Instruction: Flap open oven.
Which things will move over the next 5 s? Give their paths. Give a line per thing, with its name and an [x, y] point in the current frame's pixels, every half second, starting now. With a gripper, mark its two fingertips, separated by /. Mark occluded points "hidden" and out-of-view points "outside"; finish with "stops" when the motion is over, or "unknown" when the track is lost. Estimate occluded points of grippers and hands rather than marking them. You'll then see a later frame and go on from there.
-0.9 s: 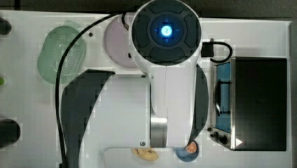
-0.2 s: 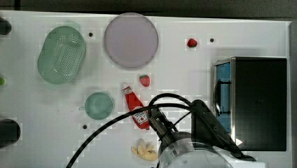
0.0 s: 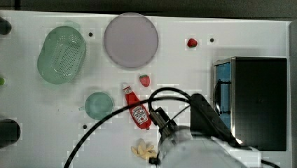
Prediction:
blue oven door with black handle: [223, 97] [223, 97] [223, 97] [223, 97] [223, 97] [223, 97] [223, 97] [222, 97] [216, 96] [203, 96] [198, 96]
gripper: [180, 142]/[163, 119] [177, 132]/[170, 123] [219, 129]/[210, 122] [240, 116]/[230, 113] [240, 100]/[231, 99] [233, 99]/[226, 98] [231, 97]/[223, 97] [231, 98]/[223, 98] [215, 95]/[208, 96] [189, 97]/[184, 97] [182, 98]/[176, 99]

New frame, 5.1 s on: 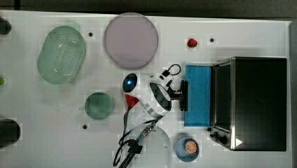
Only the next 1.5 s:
gripper: [182, 97]/[176, 98] [172, 85]/[166, 82] [169, 81]/[162, 75] [181, 95]/[172, 86]

